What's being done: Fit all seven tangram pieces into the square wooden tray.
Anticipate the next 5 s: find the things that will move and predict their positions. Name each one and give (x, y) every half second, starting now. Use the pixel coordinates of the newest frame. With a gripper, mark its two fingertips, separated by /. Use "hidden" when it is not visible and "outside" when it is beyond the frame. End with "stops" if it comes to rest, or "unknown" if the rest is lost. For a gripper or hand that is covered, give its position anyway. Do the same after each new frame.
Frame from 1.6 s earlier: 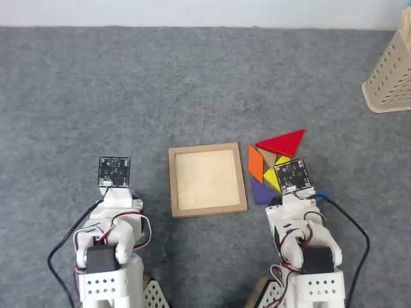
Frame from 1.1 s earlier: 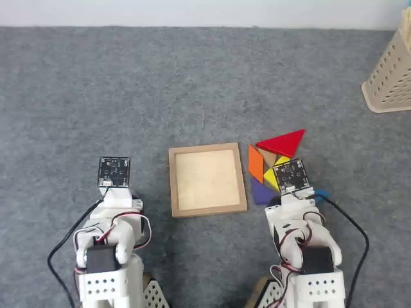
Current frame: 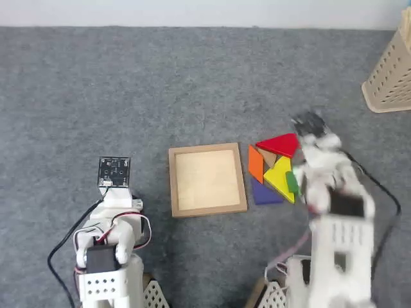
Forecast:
red large triangle: (283, 143) (283, 143) (283, 143) (283, 142) (279, 140) (276, 138) (275, 139) (284, 144) (305, 155) (313, 159) (313, 159)
yellow large triangle: (283, 176) (283, 176) (283, 176) (283, 176) (283, 176) (283, 176) (283, 176) (284, 178) (289, 181) stops
tan small triangle: (268, 157) (268, 157) (268, 157) (268, 157) (268, 157) (268, 157) (268, 157) (271, 159) (277, 164) stops
right gripper: (312, 175)/(319, 173) (300, 159)/(307, 159) (289, 145)/(296, 146) (286, 144)/(293, 147) (286, 141)/(293, 144) (290, 136)/(297, 139) (283, 133)/(290, 134) (277, 136)/(284, 137) (301, 144)/(309, 145) (308, 151)/(324, 154) (303, 157)/(332, 162)

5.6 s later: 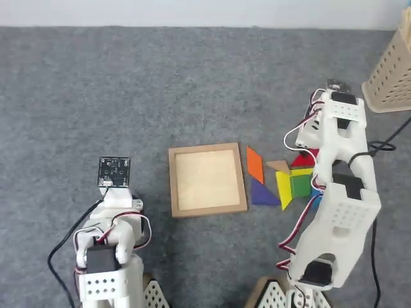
red large triangle: (314, 156) (313, 155) (316, 149) (317, 148) (316, 147) (316, 146) (316, 146) (313, 146) (295, 141) (244, 150) (207, 170)
right gripper: (304, 154)/(335, 161) (304, 152)/(333, 159) (311, 142)/(334, 151) (308, 142)/(337, 154) (305, 139)/(337, 153) (304, 135)/(336, 150) (302, 136)/(333, 152) (300, 140)/(332, 153) (281, 136)/(313, 146) (229, 151)/(259, 150) (194, 173)/(222, 167)

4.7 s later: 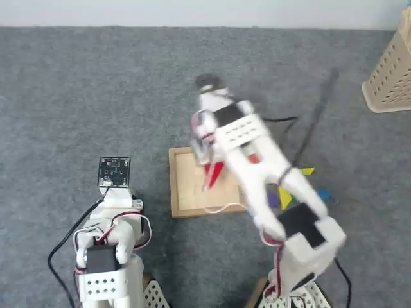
red large triangle: (216, 158) (200, 178) (198, 180) (198, 180) (198, 180) (195, 180) (182, 179) stops
right gripper: (202, 164)/(230, 157) (189, 179)/(216, 174) (184, 185)/(216, 176) (181, 173)/(214, 166) (227, 170)/(242, 166) (224, 185)/(231, 182) (200, 181)/(207, 177) (207, 178)/(213, 174) (212, 175)/(218, 171) (212, 175)/(219, 172) (262, 164)/(269, 163)

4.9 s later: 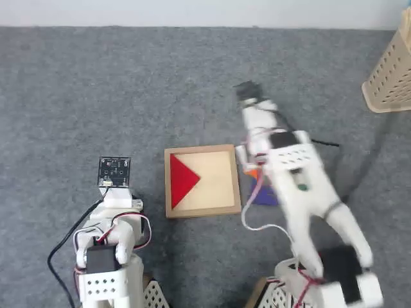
yellow large triangle: hidden hidden (281, 169) (281, 169) (281, 169) (285, 166) (288, 157) (281, 146) (235, 142) (206, 145) (203, 149)
green square: (301, 186) hidden hidden (302, 176) (303, 176) (306, 174) (305, 178) (304, 183) stops
right gripper: (259, 163)/(266, 161) (276, 170)/(283, 169) (293, 178)/(300, 177) (294, 162)/(306, 162) (268, 161)/(296, 163) (268, 159)/(294, 162) (276, 155)/(293, 158) (274, 150)/(283, 154) (230, 146)/(239, 149) (201, 150)/(210, 152) (196, 154)/(206, 157)

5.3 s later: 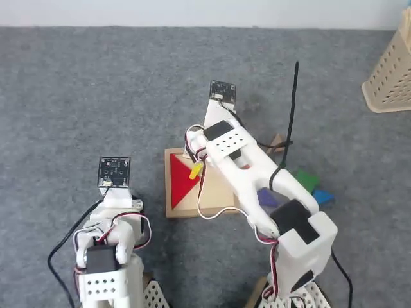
red large triangle: (182, 180) (182, 180) (182, 180) (182, 180) (182, 180) (182, 180) (182, 180) (185, 175) (187, 172) stops
yellow large triangle: (204, 153) (211, 158) (211, 160) (211, 160) (211, 161) (212, 162) (214, 162) (220, 163) (224, 163) stops
right gripper: (197, 157)/(207, 160) (205, 158)/(219, 160) (217, 153)/(225, 152) (210, 144)/(217, 141) (206, 145)/(213, 142) (199, 148)/(206, 144) (193, 150)/(200, 146) (215, 144)/(222, 141) (226, 140)/(233, 138) (222, 142)/(229, 139) (221, 144)/(228, 141)

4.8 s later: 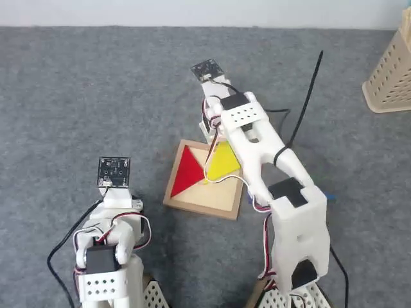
red large triangle: (187, 172) (188, 172) (196, 169) (196, 169) (196, 169) (196, 169) (196, 169) (200, 174) (207, 175) stops
yellow large triangle: (224, 164) (225, 165) (233, 166) (230, 169) (230, 170) (231, 171) (229, 174) (234, 177) (239, 185) (238, 192) hidden
orange parallelogram: hidden (257, 165) (264, 172) (264, 172) (264, 172) (264, 172) (264, 172) (270, 174) hidden (275, 180) hidden
purple medium triangle: (260, 195) (260, 195) (261, 196) (261, 196) hidden hidden (261, 196) (265, 198) (270, 203) stops
square wooden tray: (206, 179) (207, 180) (215, 180) (215, 180) (215, 180) (215, 180) (215, 180) (217, 183) (224, 187) stops
right gripper: (220, 142)/(227, 140) (222, 146)/(229, 143) (241, 137)/(249, 135) (249, 149)/(256, 147) (237, 153)/(244, 151) (224, 158)/(231, 155) (216, 166)/(223, 164) (226, 161)/(236, 158) (243, 160)/(258, 160) (260, 174)/(274, 172) (232, 203)/(241, 194)

